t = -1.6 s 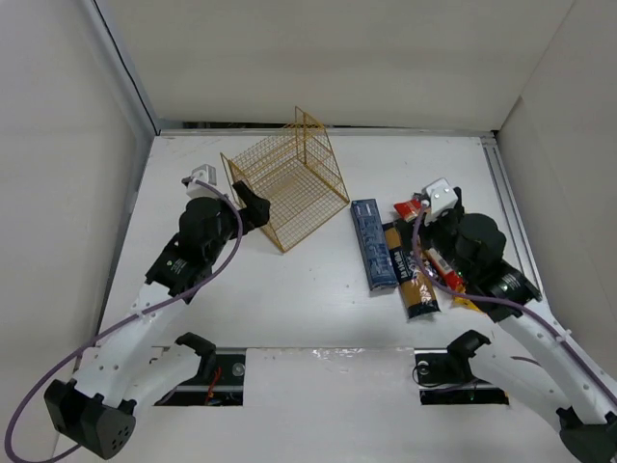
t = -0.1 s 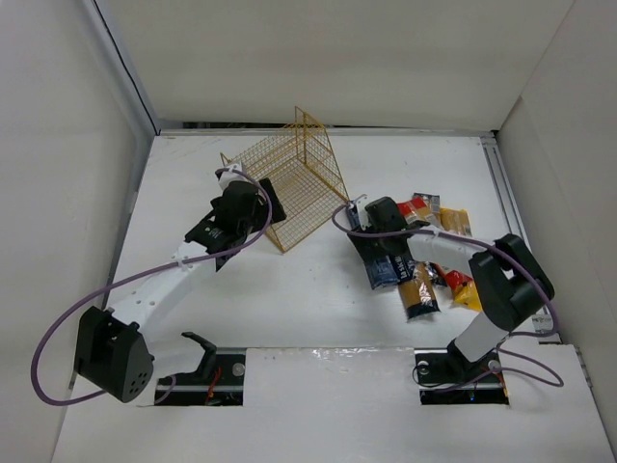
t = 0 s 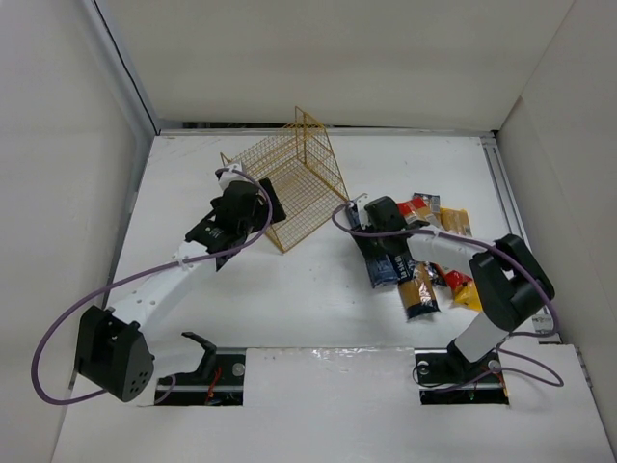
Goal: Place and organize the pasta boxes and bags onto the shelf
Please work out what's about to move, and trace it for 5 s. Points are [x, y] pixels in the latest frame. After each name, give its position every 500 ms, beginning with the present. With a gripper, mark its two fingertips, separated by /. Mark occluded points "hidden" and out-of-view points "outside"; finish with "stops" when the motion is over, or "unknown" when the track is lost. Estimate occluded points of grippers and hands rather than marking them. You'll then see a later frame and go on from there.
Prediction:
blue pasta box: [371, 243] [357, 244] [343, 245] [329, 245] [317, 239] [305, 233] stops
black-labelled spaghetti bag: [410, 269] [410, 269] [410, 269] [410, 269] [410, 269] [410, 269] [410, 269] [410, 269] [409, 269] [406, 267] [390, 259]
robot's left gripper: [248, 217]/[280, 206] [249, 215]/[279, 204] [257, 213]/[274, 207] [265, 211]/[269, 210] [269, 209]/[272, 208] [269, 209]/[271, 208] [258, 210]/[271, 206] [244, 222]/[269, 215] [247, 227]/[268, 220] [251, 226]/[266, 222] [261, 221]/[263, 220]
robot's right gripper: [364, 253]/[378, 244] [374, 260]/[381, 254] [352, 264]/[357, 256] [333, 252]/[338, 244] [323, 246]/[328, 239] [303, 238]/[309, 232] [282, 236]/[302, 215] [349, 245]/[377, 228] [389, 274]/[418, 261] [403, 270]/[414, 266] [391, 258]/[394, 256]

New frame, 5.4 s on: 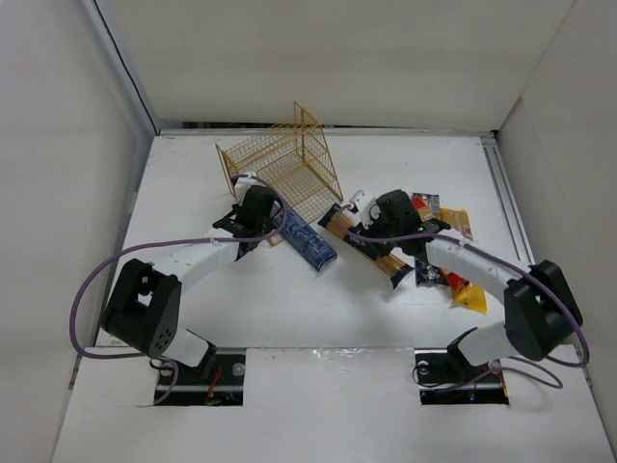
black-labelled spaghetti bag: [365, 246] [336, 226] [317, 212] stops
red spaghetti bag: [435, 245] [437, 245] [437, 245] [437, 245] [437, 245] [437, 236] [397, 238] [356, 216] [334, 205] [335, 199] [335, 199]
robot's right gripper: [366, 246]/[368, 243] [334, 226]/[336, 223] [311, 214]/[317, 208] [368, 204]/[393, 185] [430, 252]/[461, 242] [439, 248]/[441, 247] [400, 241]/[404, 238] [365, 219]/[368, 216] [345, 212]/[348, 209] [338, 211]/[358, 190] [418, 257]/[448, 250]

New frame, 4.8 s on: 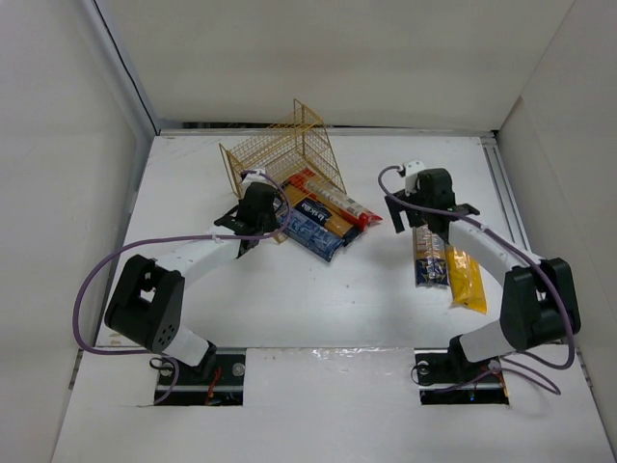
clear and navy spaghetti bag: [429, 239] [429, 239] [422, 233] [400, 222] [379, 210] [343, 203] [316, 207] [300, 209] [295, 208] stops
robot's right gripper: [394, 221]/[423, 209] [419, 261]/[448, 255] [424, 248]/[430, 247] [411, 227]/[419, 223] [385, 219]/[393, 213] [351, 203]/[358, 196] [317, 204]/[323, 196] [292, 213]/[300, 202] [308, 197]/[330, 172] [446, 213]/[480, 208] [443, 261]/[474, 259]

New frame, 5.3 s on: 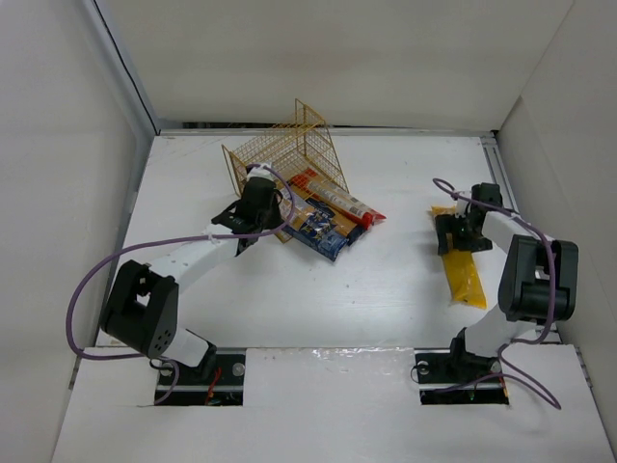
yellow spaghetti bag: [458, 257] [460, 254] [425, 187] [329, 128] [285, 122] [278, 126] [276, 125] [279, 127] [278, 131] stops
robot's left gripper: [275, 213]/[279, 213] [262, 197]/[287, 195] [239, 204]/[274, 196] [237, 227]/[270, 215] [238, 232]/[269, 219] [236, 231]/[267, 218] [236, 232]/[267, 218] [236, 233]/[267, 219] [236, 232]/[267, 218] [235, 231]/[266, 217] [231, 229]/[262, 215]
robot's right gripper: [440, 252]/[469, 251] [450, 239]/[457, 238] [412, 181]/[420, 174] [310, 103]/[310, 91] [275, 141]/[272, 131] [272, 139]/[269, 130] [269, 139]/[266, 130] [271, 142]/[267, 133] [276, 146]/[269, 129] [295, 146]/[289, 111] [429, 158]/[467, 143]

